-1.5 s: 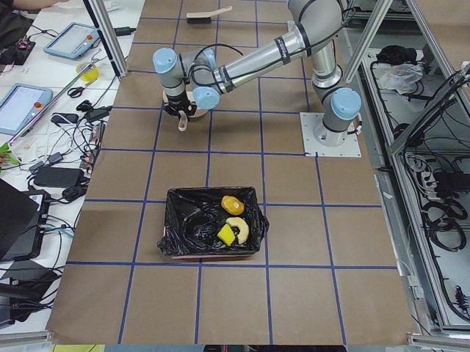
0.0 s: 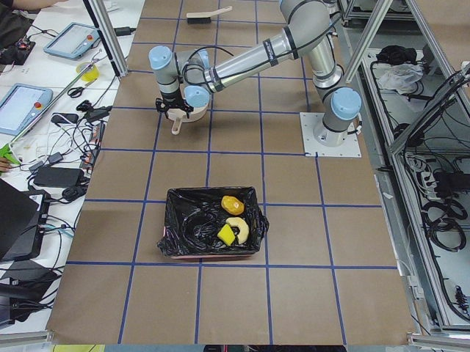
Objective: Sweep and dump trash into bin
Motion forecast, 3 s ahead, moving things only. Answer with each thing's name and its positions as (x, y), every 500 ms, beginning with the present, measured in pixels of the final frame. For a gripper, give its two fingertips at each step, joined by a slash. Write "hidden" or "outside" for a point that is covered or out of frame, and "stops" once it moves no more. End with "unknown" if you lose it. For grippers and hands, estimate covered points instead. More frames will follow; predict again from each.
robot's left gripper: (169, 116)/(188, 115) (174, 87)/(193, 83) (185, 67)/(202, 59) (205, 52)/(219, 41) (219, 45)/(227, 32) (220, 47)/(227, 33) (222, 48)/(229, 34)

